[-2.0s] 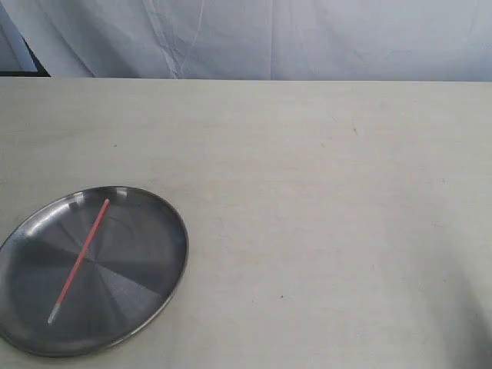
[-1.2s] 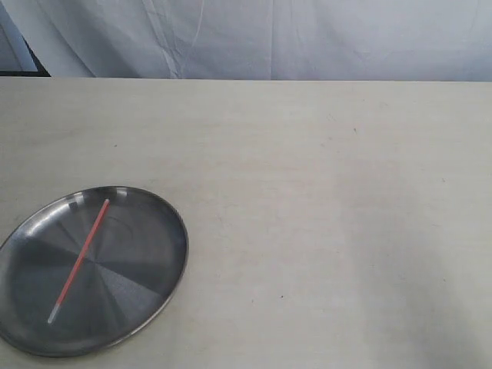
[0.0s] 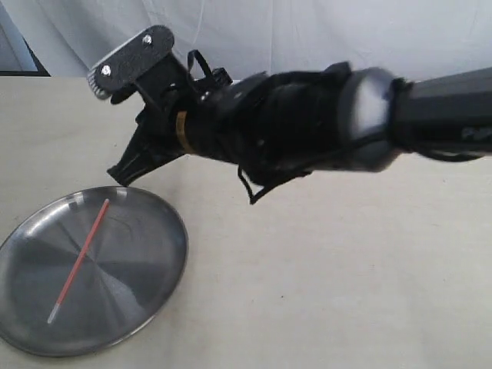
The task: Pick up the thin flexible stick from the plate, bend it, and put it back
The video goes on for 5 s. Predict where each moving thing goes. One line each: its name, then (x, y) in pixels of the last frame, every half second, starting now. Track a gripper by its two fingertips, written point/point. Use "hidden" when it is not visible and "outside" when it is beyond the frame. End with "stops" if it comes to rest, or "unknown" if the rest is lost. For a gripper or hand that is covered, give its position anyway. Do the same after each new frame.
thin orange-red flexible stick: (78, 261) (78, 261) (78, 261) (78, 261) (78, 261) (79, 261) (80, 260) (79, 260) (83, 263) (88, 268) (88, 272)
robot's right gripper: (145, 118)/(145, 118) (159, 171)/(159, 171) (42, 267)/(42, 267) (50, 269)/(51, 268) (46, 292)/(77, 273) (59, 295)/(85, 276) (74, 290)/(100, 272) (43, 284)/(84, 262) (60, 292)/(92, 271) (97, 285)/(99, 283) (97, 264)/(98, 263)

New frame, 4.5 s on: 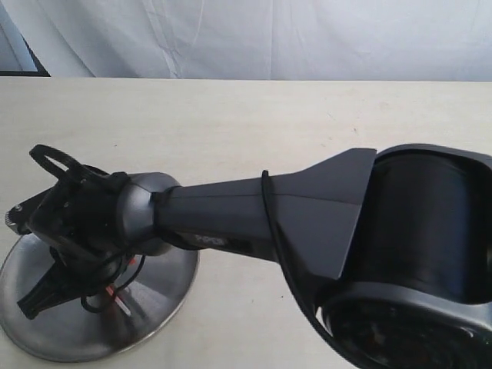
thin orange-red flexible stick: (88, 268) (88, 272) (88, 277) (88, 278) (88, 278) (87, 282) (80, 277) (82, 260) (113, 251) (75, 228) (57, 225)
robot's right gripper: (97, 285)/(99, 283) (97, 264)/(98, 263) (97, 262)/(97, 262) (82, 283)/(107, 263) (85, 313)/(123, 282) (108, 311)/(110, 310) (91, 299)/(93, 297) (88, 283)/(91, 281) (153, 280)/(156, 278) (100, 271)/(103, 269) (72, 277)/(75, 275)

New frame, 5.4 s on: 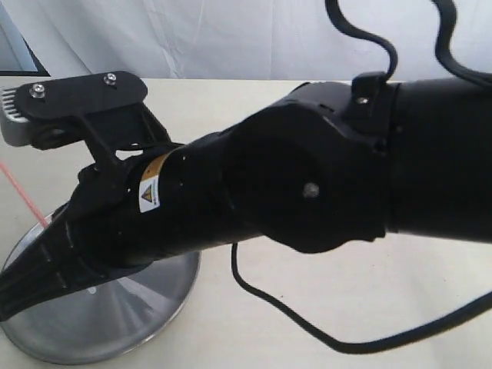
thin orange-red flexible stick: (39, 218) (38, 281) (40, 305) (33, 299) (32, 289) (32, 275) (10, 270) (8, 295) (9, 315) hidden hidden
robot's right gripper: (53, 252)/(57, 250) (23, 278)/(27, 275) (25, 307)/(27, 304) (14, 281)/(15, 280) (15, 297)/(36, 281) (21, 294)/(23, 292) outside outside outside outside outside

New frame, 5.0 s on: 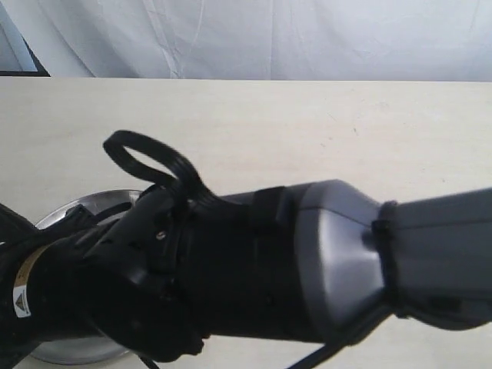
robot's right gripper: outside outside (10, 357)/(12, 354) (9, 356)/(11, 353) (16, 361)/(17, 359) (1, 355)/(3, 352) outside outside outside outside outside

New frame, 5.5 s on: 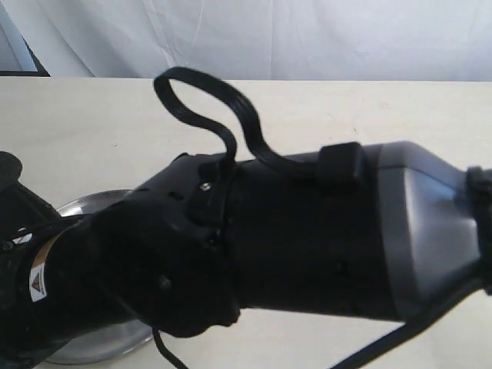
thin orange-red flexible stick: hidden hidden hidden hidden hidden hidden hidden hidden (35, 219) (38, 227) (34, 279)
robot's right gripper: outside outside outside outside outside outside outside/(9, 304) outside (24, 240)/(26, 238) (28, 252)/(31, 249) (23, 300)/(26, 297)

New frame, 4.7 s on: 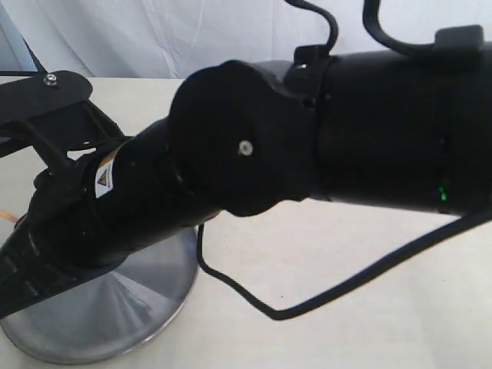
thin orange-red flexible stick: (40, 232) (33, 297) (39, 304) (61, 288) (115, 209) (117, 232) (105, 261) stops
robot's right gripper: (30, 261)/(32, 259) (15, 328)/(18, 325) (10, 331)/(13, 328) (46, 333)/(48, 330) (157, 272)/(159, 271) (138, 284)/(139, 283) (115, 283)/(144, 265) (124, 245)/(124, 245) (150, 252)/(150, 252) (127, 204)/(127, 204) (143, 157)/(143, 157)

